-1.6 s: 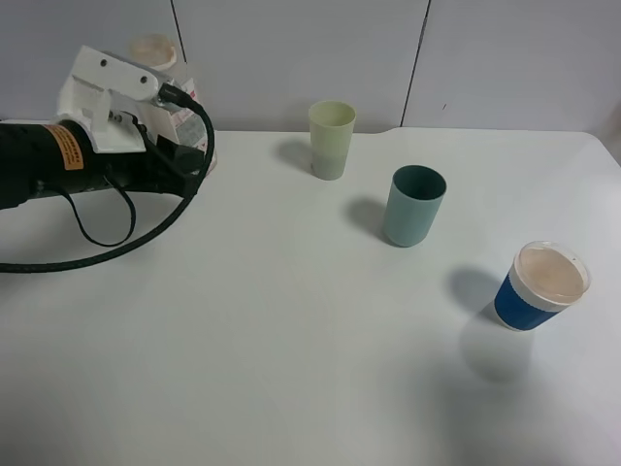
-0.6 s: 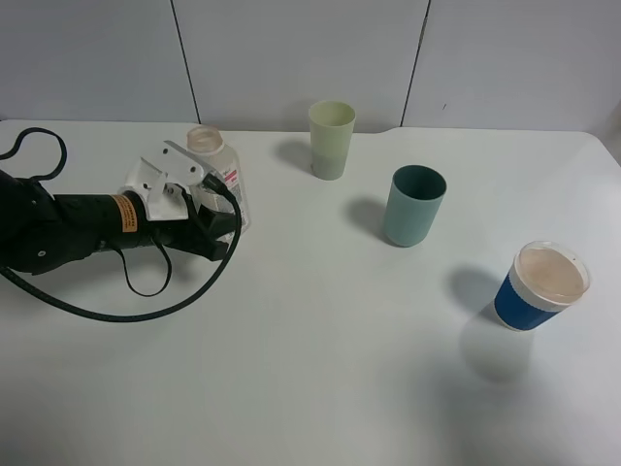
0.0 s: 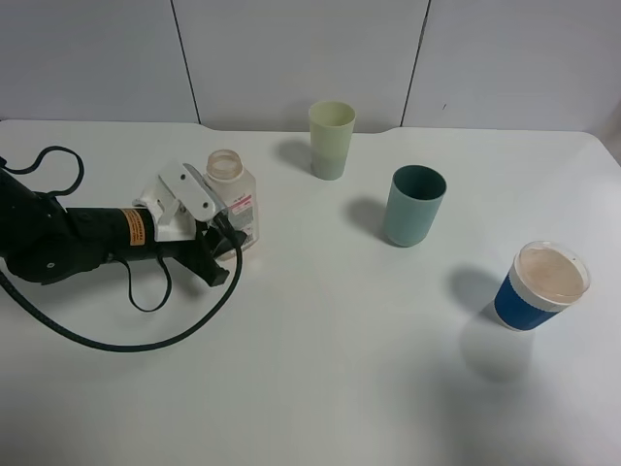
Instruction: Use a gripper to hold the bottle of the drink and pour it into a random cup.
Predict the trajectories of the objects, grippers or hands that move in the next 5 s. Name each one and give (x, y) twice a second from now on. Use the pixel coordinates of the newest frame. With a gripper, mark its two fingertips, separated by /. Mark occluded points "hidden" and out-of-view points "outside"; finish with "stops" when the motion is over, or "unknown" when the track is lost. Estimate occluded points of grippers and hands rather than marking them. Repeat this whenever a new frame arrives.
clear plastic drink bottle: (234, 205) (228, 203) (222, 202) (220, 201) (222, 203) (227, 207) (237, 214) stops
gripper: (246, 236)/(222, 208) (252, 240)/(222, 210) (258, 243)/(221, 212) (260, 242)/(220, 211) (259, 239)/(219, 209) (258, 241)/(219, 210) (259, 249)/(221, 215) (262, 257)/(222, 219) (259, 240)/(217, 199) (239, 179)/(184, 123) (190, 103)/(124, 44)

